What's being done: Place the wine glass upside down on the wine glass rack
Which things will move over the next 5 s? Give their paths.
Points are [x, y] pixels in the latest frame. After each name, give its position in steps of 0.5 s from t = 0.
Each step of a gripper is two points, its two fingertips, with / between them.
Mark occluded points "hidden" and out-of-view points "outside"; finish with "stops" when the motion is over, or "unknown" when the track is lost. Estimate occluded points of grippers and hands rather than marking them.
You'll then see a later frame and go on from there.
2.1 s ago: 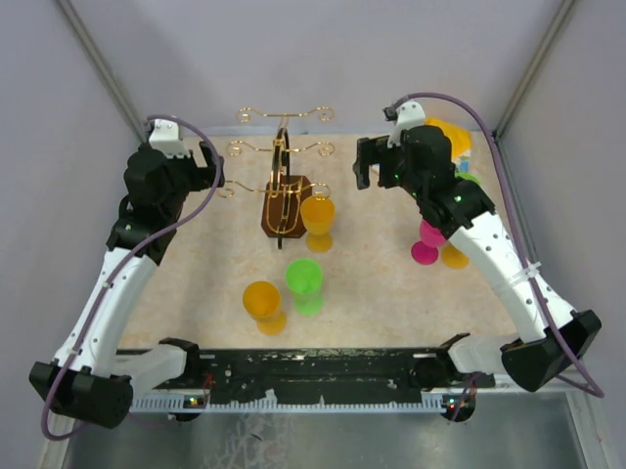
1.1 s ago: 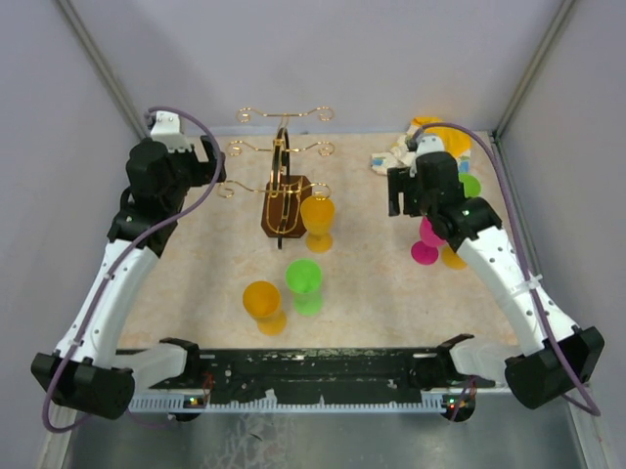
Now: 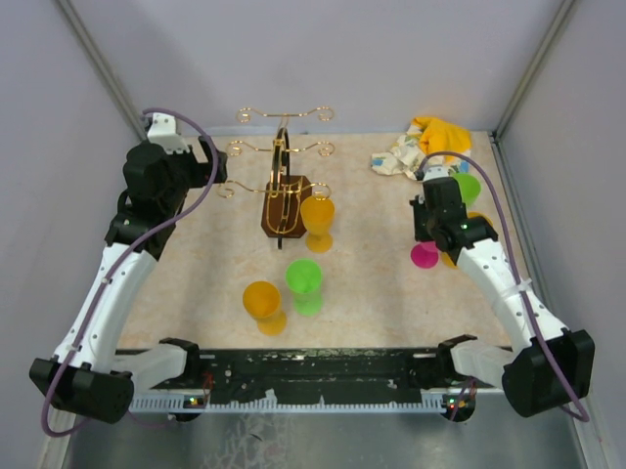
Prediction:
pink wine glass: [432, 237] [423, 188] [368, 125] [301, 109] [267, 121] [251, 136] [247, 142] [250, 146] [252, 146] [240, 139] [208, 126]
robot's left gripper: [188, 157]/[224, 154] [201, 151]/[235, 149] [213, 138]/[231, 117] [237, 147]/[232, 121] [238, 141]/[228, 120] [239, 141]/[230, 122] [237, 136]/[231, 125] [236, 132]/[234, 127] [236, 127]/[236, 125] [221, 106]/[223, 105] [197, 99]/[200, 99]
robot's right gripper: [421, 227]/[422, 227] [419, 175]/[420, 175] [374, 114]/[375, 113] [293, 129]/[294, 128] [257, 148]/[258, 148] [245, 161]/[246, 161] [240, 171]/[241, 170] [239, 178]/[241, 176] [257, 187]/[264, 180] [306, 183]/[324, 171] [331, 202]/[373, 180]

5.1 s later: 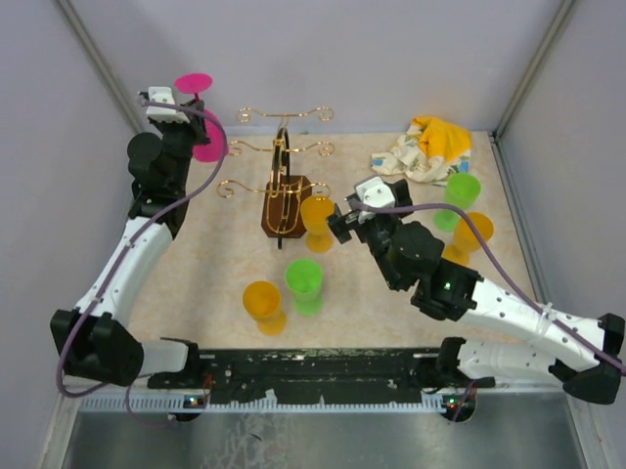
pink wine glass: [203, 124] [194, 138] [223, 153] [232, 153] [230, 148] [231, 150] [243, 148] [250, 144] [253, 141] [254, 140] [246, 143]
robot's left gripper: [195, 100]/[197, 100] [192, 118]/[194, 119] [225, 137]/[226, 138] [234, 137]/[236, 138] [223, 129]/[224, 131] [229, 133]/[230, 134] [247, 136]/[247, 138] [250, 128]/[251, 129] [253, 124]/[254, 125] [252, 120]/[253, 121] [244, 125]/[245, 126]
robot's right gripper: [337, 202]/[380, 181] [367, 199]/[414, 183] [379, 199]/[427, 184] [385, 203]/[433, 188] [378, 202]/[426, 187] [368, 197]/[415, 182] [363, 197]/[408, 180] [365, 194]/[410, 177] [365, 192]/[409, 176] stops

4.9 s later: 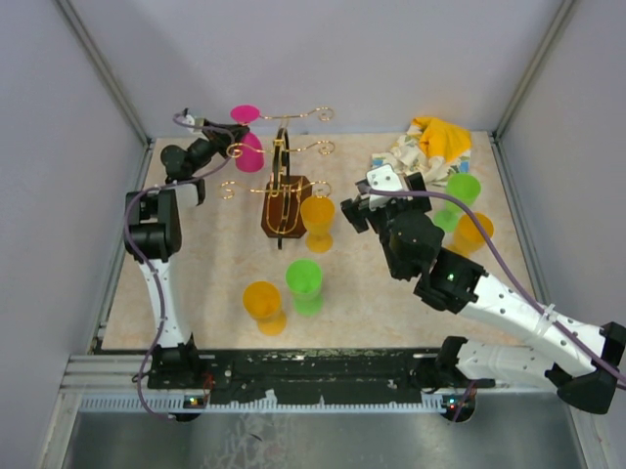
pink wine glass: [248, 143] [241, 143] [239, 145] [237, 149] stops
robot's left gripper: [246, 126]/[247, 127] [242, 130]/[242, 130] [237, 130]/[238, 130] [230, 134]/[231, 135] [234, 139]/[235, 140] [229, 147]/[242, 155] [195, 157]/[210, 161] [176, 154]/[198, 160] [180, 143]/[207, 150] [200, 146]/[222, 155] [225, 150]/[244, 159]
robot's right gripper: [361, 194]/[404, 177] [362, 194]/[406, 177] [363, 194]/[406, 177] [362, 194]/[406, 177] [362, 195]/[405, 178] [361, 195]/[404, 178] [360, 198]/[403, 181] [357, 196]/[397, 179] [376, 197]/[418, 185] [402, 199]/[448, 194] [423, 184]/[464, 184]

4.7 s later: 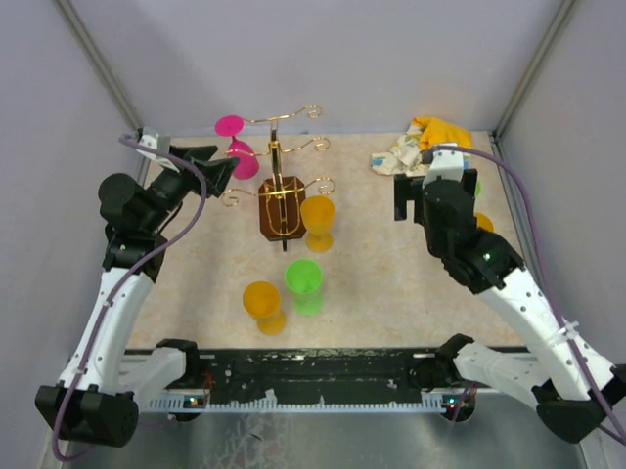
green wine glass: [458, 199] [458, 199] [458, 199] [456, 202] [422, 142] [363, 117] [298, 131] [267, 144] [257, 149] [248, 153] [245, 155]
robot's left gripper: [216, 147]/[236, 157] [225, 148]/[245, 158] [225, 149]/[245, 158] [226, 150]/[246, 159] [224, 135]/[242, 134] [232, 127]/[239, 112] [226, 128]/[222, 114] [234, 131]/[230, 122] [233, 138]/[229, 126] [239, 139]/[235, 127] [234, 129]/[234, 129]
robot's right gripper: [405, 192]/[450, 189] [437, 183]/[469, 185] [436, 186]/[449, 186] [444, 188]/[445, 188] [426, 138]/[426, 138] [351, 118]/[352, 118] [286, 153]/[287, 152] [255, 175]/[255, 174] [250, 178]/[251, 177] [238, 185]/[239, 184] [233, 191]/[234, 190]

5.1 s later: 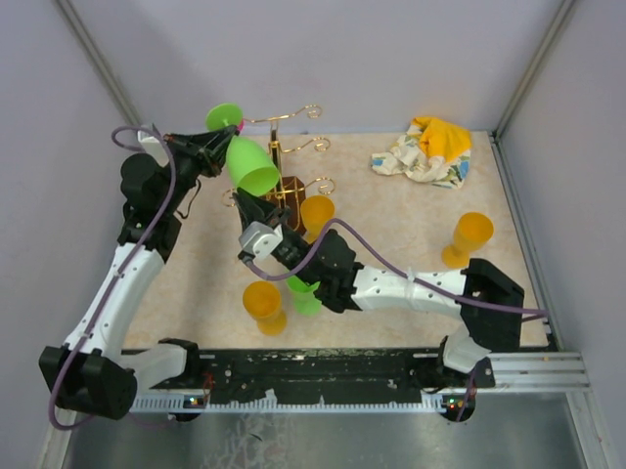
green wine glass: [246, 155] [230, 126] [185, 137] [196, 162] [209, 188] [219, 195] [229, 194] [237, 192] [243, 187] [242, 183] [233, 183]
robot's left gripper: [236, 128]/[236, 128] [218, 92]/[218, 92] [172, 102]/[172, 102] [192, 154]/[192, 154] [207, 171]/[207, 171] [226, 174]/[226, 174] [236, 175]/[236, 175] [240, 169]/[240, 169] [245, 164]/[245, 164] [244, 159]/[244, 159] [229, 159]/[229, 159]
robot's right gripper: [233, 192]/[235, 189] [271, 192]/[285, 179] [324, 193]/[341, 183] [347, 206]/[379, 191] [356, 209]/[392, 193] [354, 210]/[392, 194] [348, 213]/[385, 196] [344, 215]/[381, 196] [343, 216]/[381, 196] stops

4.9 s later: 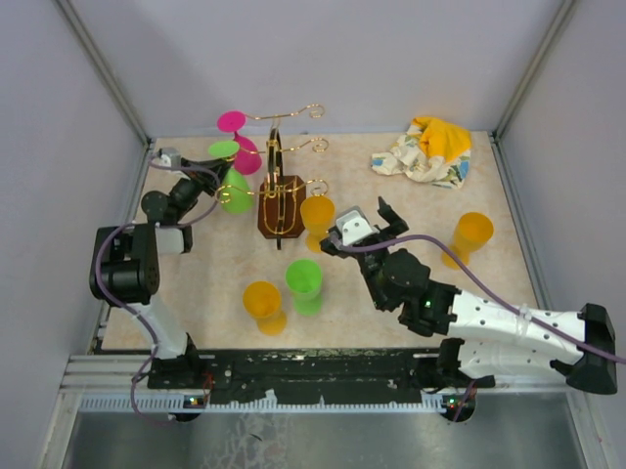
orange wine glass: [468, 237] [468, 237] [468, 237] [468, 237] [468, 237] [468, 237] [468, 237] [468, 237] [466, 239] [436, 137] [371, 128]
robot's left gripper: [231, 159]/[231, 159] [230, 167]/[230, 167] [223, 172]/[234, 179] [190, 189]/[202, 190] [145, 145]/[161, 144] [191, 125]/[208, 126] [217, 135]/[234, 138] [236, 142]/[253, 146] [237, 142]/[256, 146] [245, 128]/[266, 128] [258, 116]/[267, 101]
robot's right gripper: [340, 217]/[378, 197] [336, 219]/[373, 197] [335, 217]/[374, 195] [356, 199]/[398, 183] [405, 190]/[449, 186] [422, 200]/[464, 199] [430, 207]/[469, 207] [444, 228]/[464, 229] [451, 229]/[451, 229] [427, 155]/[428, 155] [358, 140]/[359, 140]

